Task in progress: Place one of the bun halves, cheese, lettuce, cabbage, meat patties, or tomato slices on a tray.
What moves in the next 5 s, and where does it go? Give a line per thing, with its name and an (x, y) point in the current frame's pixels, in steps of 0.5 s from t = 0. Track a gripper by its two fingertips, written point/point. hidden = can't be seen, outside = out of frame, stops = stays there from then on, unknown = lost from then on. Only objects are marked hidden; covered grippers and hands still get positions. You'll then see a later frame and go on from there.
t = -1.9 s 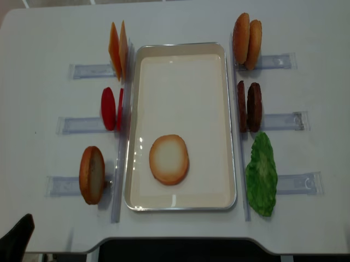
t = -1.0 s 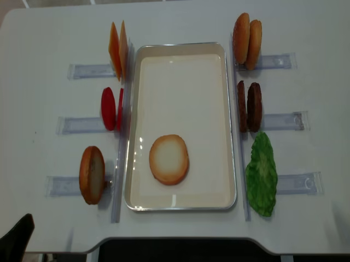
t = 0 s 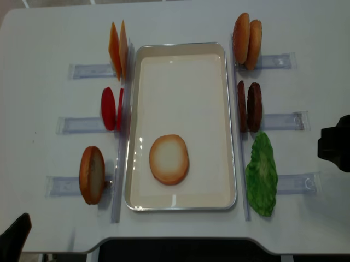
green lettuce leaf: (264, 172) (264, 172) (264, 172) (264, 172) (264, 172) (264, 167) (233, 144) (183, 136) (156, 144) (145, 150) (150, 152)
left gripper: (27, 214)/(0, 203) (24, 213)/(0, 204) (21, 213)/(0, 205) (18, 212)/(0, 206) (15, 212)/(0, 208) (14, 211)/(1, 208) stops
right gripper: (326, 152)/(346, 168) (284, 148)/(303, 164) (258, 147)/(276, 161) (259, 150)/(273, 162) (260, 154)/(270, 162) (260, 149)/(268, 156) (234, 124)/(241, 132) (185, 114)/(193, 123) (157, 122)/(164, 131) (144, 131)/(150, 139) (151, 133)/(157, 140)

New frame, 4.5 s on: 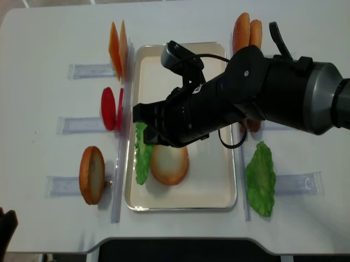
green lettuce leaf: (144, 151) (151, 152) (157, 153) (162, 156) (163, 159) (167, 160) stops
right gripper: (143, 131)/(149, 139) (151, 133)/(158, 141) (159, 135)/(166, 142) (166, 137)/(173, 144) (167, 141)/(175, 150) (164, 139)/(173, 152) (181, 119)/(204, 122) (206, 92)/(244, 82) (277, 31)/(317, 29) (343, 19)/(348, 48) outside

